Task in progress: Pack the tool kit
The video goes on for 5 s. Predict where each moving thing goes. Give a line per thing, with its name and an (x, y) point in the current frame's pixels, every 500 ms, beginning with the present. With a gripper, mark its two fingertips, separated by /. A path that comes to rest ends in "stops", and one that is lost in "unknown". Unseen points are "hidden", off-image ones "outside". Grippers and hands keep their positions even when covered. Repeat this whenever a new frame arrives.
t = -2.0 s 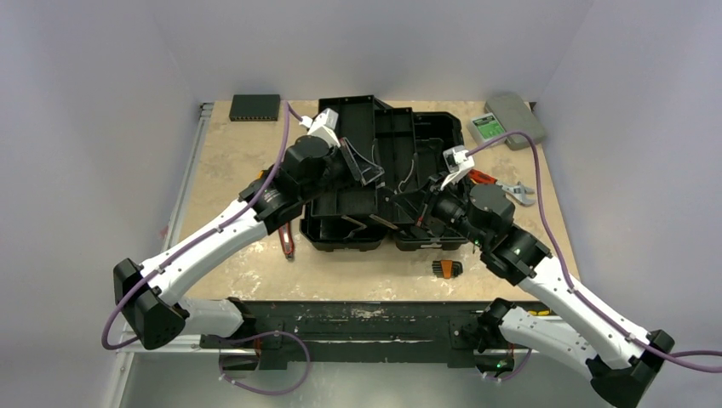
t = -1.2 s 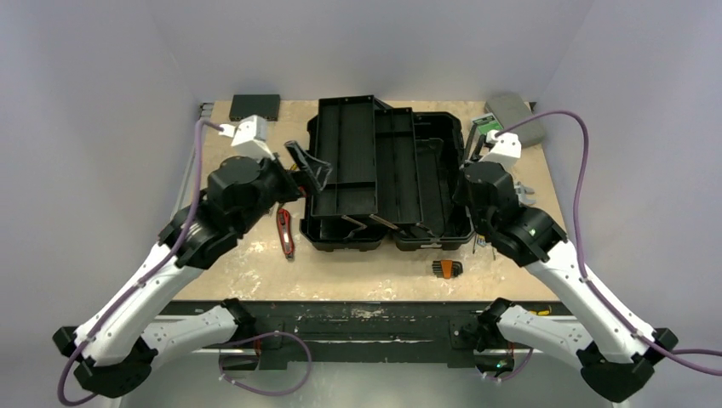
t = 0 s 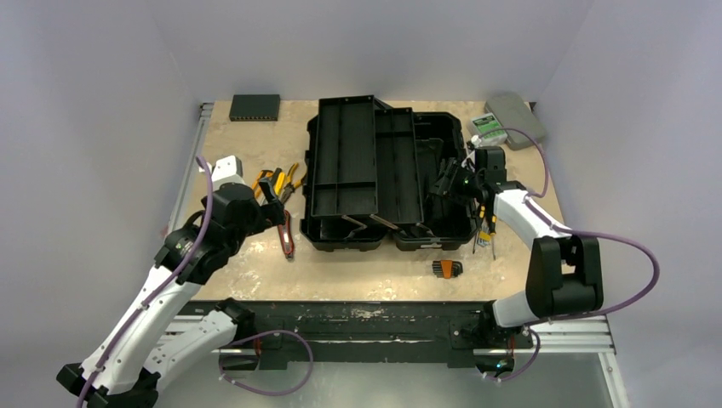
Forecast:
red utility knife: (285, 233) (285, 233) (285, 233) (285, 233) (285, 233) (285, 233) (285, 233) (284, 233) (278, 234) (272, 235) (266, 232)
robot's left gripper: (246, 215)/(280, 204) (247, 218)/(281, 206) (238, 222)/(268, 206) (239, 239)/(261, 217) (246, 247)/(265, 225) (251, 248)/(267, 230) (255, 249)/(269, 236) (256, 238)/(278, 221) (273, 237)/(294, 226) (274, 237)/(283, 233) (259, 225)/(264, 222)
robot's right gripper: (429, 191)/(438, 195) (437, 178)/(456, 185) (447, 177)/(475, 186) (453, 185)/(481, 195) (451, 197)/(479, 206) (450, 206)/(476, 213) stops

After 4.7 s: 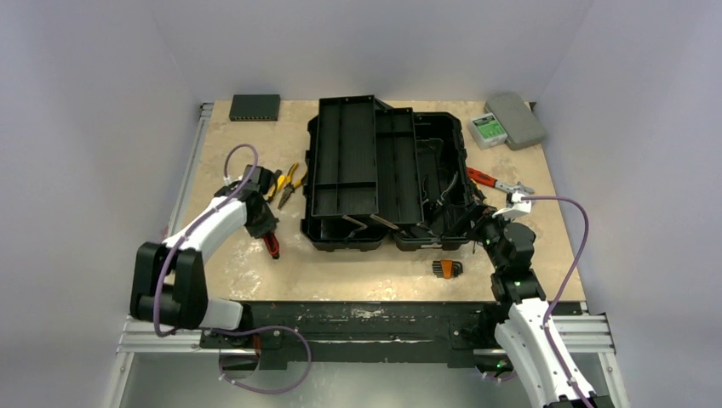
red utility knife: (269, 236) (264, 229) (296, 195) (334, 160) (370, 150) (390, 152) (395, 159) (386, 166) (382, 170) stops
robot's left gripper: (267, 234)/(269, 232) (259, 225)/(264, 221) (294, 197)/(299, 195) (330, 158)/(335, 156) (362, 149)/(367, 147) (396, 146)/(402, 145) (390, 157)/(397, 155) (383, 159)/(390, 157) (366, 143)/(397, 139) (303, 150)/(338, 147) (236, 172)/(269, 155)

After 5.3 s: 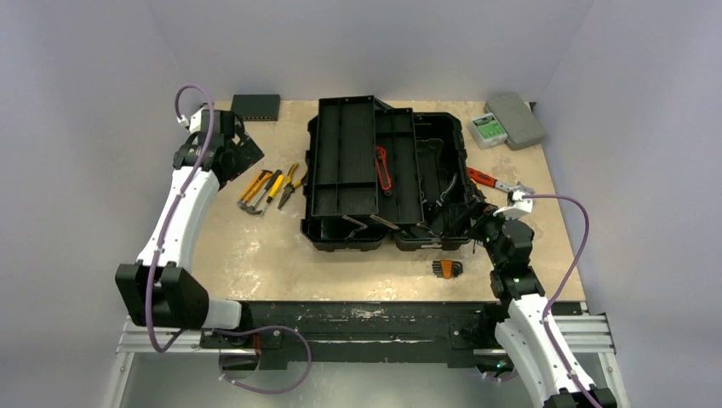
robot's left gripper: (227, 180)/(254, 159) (241, 188)/(266, 181) (240, 187)/(261, 183) (241, 199)/(254, 197) (257, 214)/(264, 213) (264, 196)/(273, 194) (269, 207)/(278, 206) (261, 213)/(266, 212) (265, 220)/(269, 220) (269, 216)/(269, 216) (265, 191)/(265, 191)

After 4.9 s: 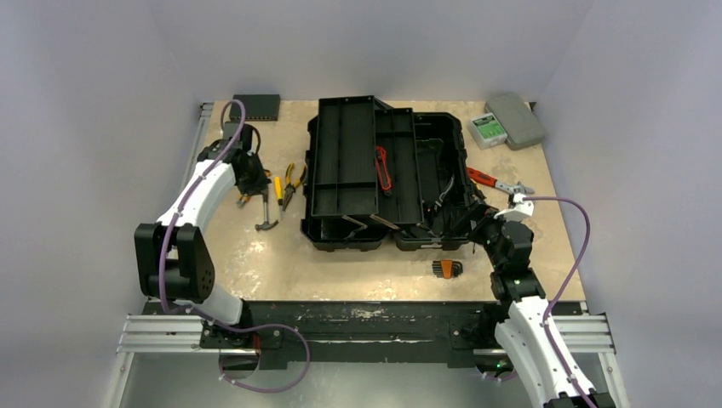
robot's left gripper: (265, 192)/(265, 192) (268, 205)/(268, 205) (279, 229)/(279, 229) (266, 212)/(268, 210) (251, 221)/(273, 211) (273, 254)/(289, 249) (267, 245)/(289, 236) (268, 202)/(285, 192) (278, 181)/(290, 175) (276, 193)/(285, 190) (274, 226)/(282, 224)

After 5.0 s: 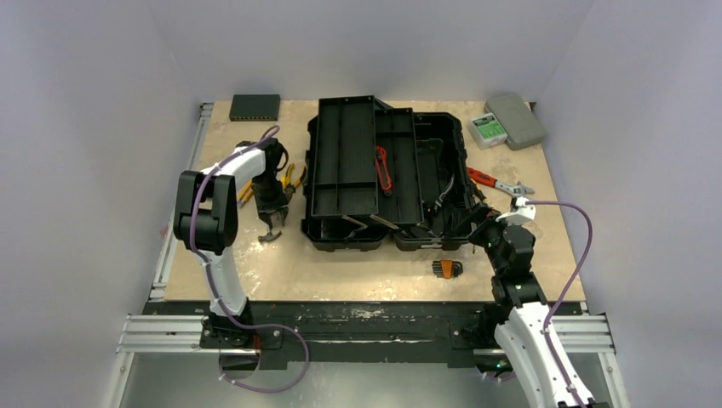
small claw hammer: (271, 215) (273, 226) (273, 229) (272, 231) (271, 232) (275, 225) (279, 220) (279, 220) (279, 220) (277, 220) (272, 210)
robot's left gripper: (274, 227)/(282, 225) (280, 243)/(282, 243) (254, 220)/(278, 212) (267, 235)/(281, 231) (275, 238)/(275, 238) (270, 211)/(270, 211) (260, 218)/(275, 213) (264, 223)/(281, 218) (259, 204)/(276, 199) (275, 220)/(282, 219) (272, 209)/(274, 208)

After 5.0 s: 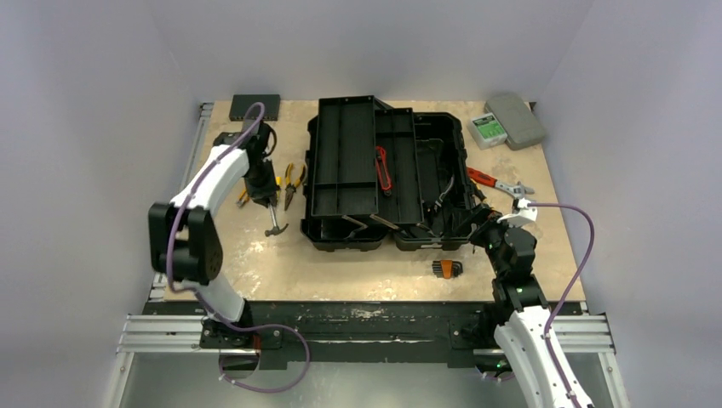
small claw hammer: (272, 210) (298, 204) (328, 191) (343, 193) (386, 202) (404, 205) (420, 203) (452, 177) (459, 171) (436, 200) (435, 206)
robot's left gripper: (271, 205)/(273, 205) (301, 197)/(302, 197) (335, 183)/(337, 183) (339, 181)/(340, 181) (397, 195)/(398, 196) (406, 192)/(407, 192) (407, 187)/(417, 190) (370, 181)/(397, 184) (297, 170)/(334, 168) (258, 180)/(298, 176) (251, 195)/(290, 190)
robot's right gripper: (454, 209)/(479, 218) (454, 209)/(478, 218) (450, 207)/(474, 211) (429, 199)/(445, 188) (392, 212)/(401, 195) (393, 213)/(399, 204) (398, 208)/(398, 208) (429, 185)/(429, 185) (466, 182)/(467, 182) (440, 192)/(441, 192) (430, 183)/(459, 185)

